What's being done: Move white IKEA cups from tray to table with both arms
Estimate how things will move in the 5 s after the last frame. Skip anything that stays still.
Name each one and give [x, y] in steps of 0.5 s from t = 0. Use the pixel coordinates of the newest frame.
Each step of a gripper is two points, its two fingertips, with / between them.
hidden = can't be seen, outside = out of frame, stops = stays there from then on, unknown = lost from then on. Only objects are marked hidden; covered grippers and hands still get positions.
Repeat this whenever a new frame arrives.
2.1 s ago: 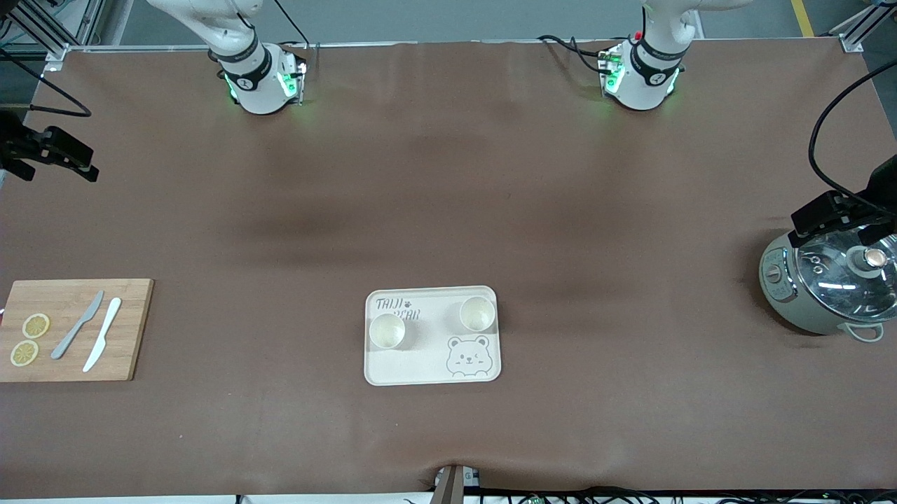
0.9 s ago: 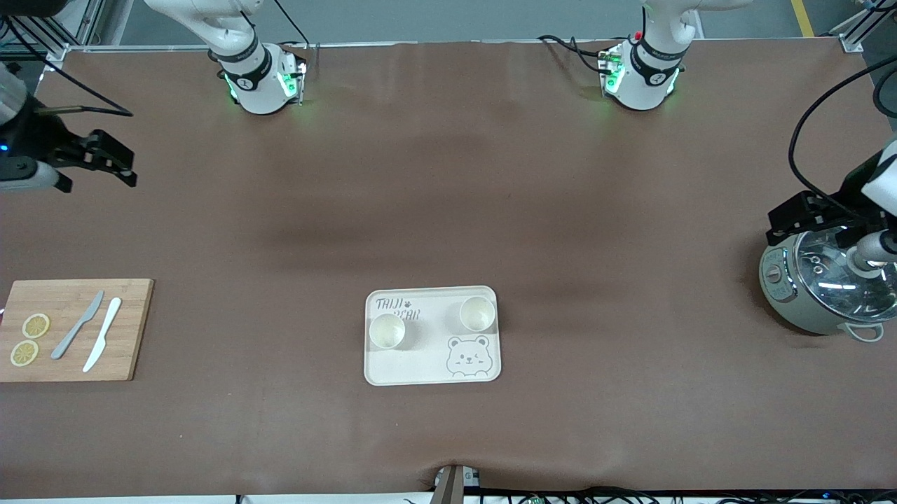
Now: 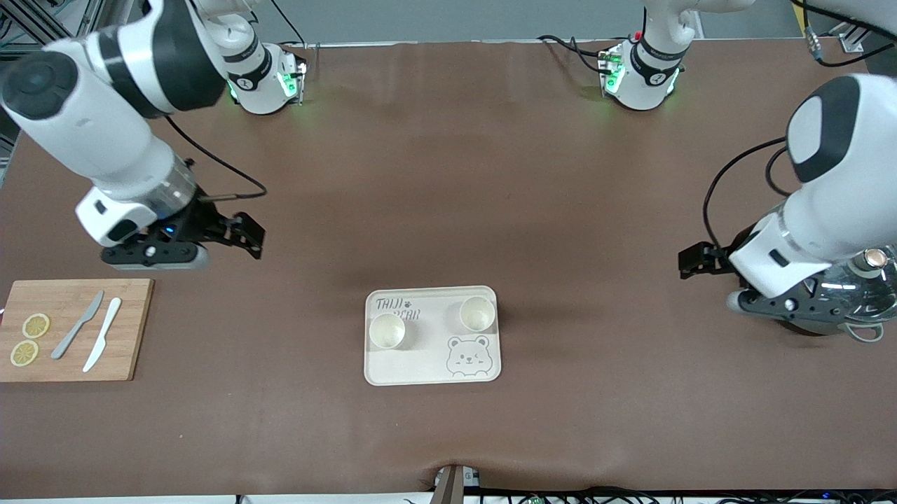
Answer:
white cup: [388, 332] [388, 332] [388, 332] [388, 332] [388, 332] [388, 332] [388, 332] [388, 332] [389, 328] [350, 330] [300, 334]
white cup: [476, 314] [476, 314] [476, 314] [476, 314] [476, 314] [476, 314] [476, 314] [476, 314] [475, 312] [513, 314] [560, 317]
robot's left gripper: [684, 273]/[739, 280] [611, 293]/[661, 296] [563, 299]/[610, 295] [519, 308]/[562, 300] [483, 307]/[522, 299] [477, 313]/[515, 305] [474, 310]/[509, 304] [488, 312]/[502, 310] [488, 310]/[490, 310] [503, 311]/[504, 310] [561, 318]/[562, 318]
robot's right gripper: [205, 255]/[256, 253] [286, 280]/[331, 285] [322, 300]/[364, 304] [335, 313]/[374, 317] [351, 315]/[389, 318] [358, 320]/[394, 323] [359, 323]/[395, 326] [368, 325]/[389, 327] [378, 327]/[380, 327] [372, 332]/[374, 332] [309, 344]/[310, 344]

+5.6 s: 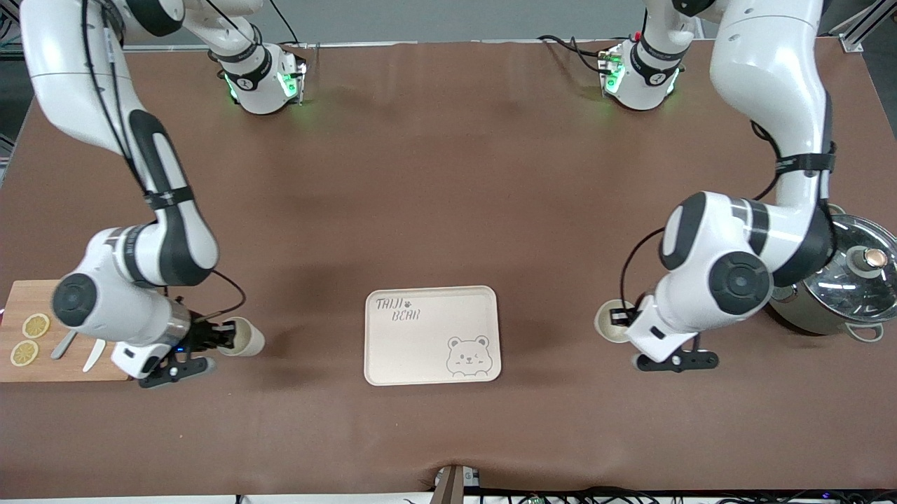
white cup: [241, 337] [212, 335] [220, 341] [225, 346] stops
white cup: [615, 321] [686, 330] [694, 342] [688, 341] stops
robot's left gripper: [630, 322]/[632, 322] [707, 331]/[709, 331] [703, 345]/[705, 345] [698, 344]/[700, 344] [695, 344]/[697, 344] [694, 344]/[697, 344] [686, 345]/[703, 346] [686, 344]/[728, 347] [705, 320]/[752, 323] [734, 283]/[786, 282] [762, 246]/[820, 244]
robot's right gripper: [227, 344]/[229, 344] [199, 344]/[200, 343] [210, 350]/[211, 349] [214, 353]/[215, 352] [205, 357]/[224, 350] [182, 359]/[219, 344] [156, 323]/[198, 310] [44, 212]/[103, 197] outside/[52, 141] [25, 201]/[85, 195] [30, 202]/[91, 195]

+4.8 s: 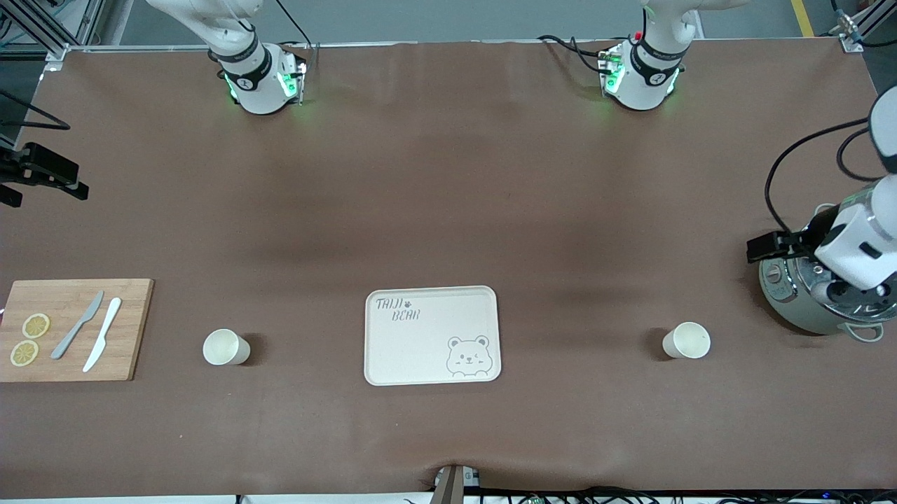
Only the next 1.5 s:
robot's left gripper: [750, 259]/[805, 258] [780, 230]/[841, 228] [801, 200]/[868, 198] [808, 174]/[877, 171]
robot's right gripper: [25, 202]/[86, 195] [35, 203]/[96, 194] [53, 203]/[115, 193] [38, 206]/[101, 199]

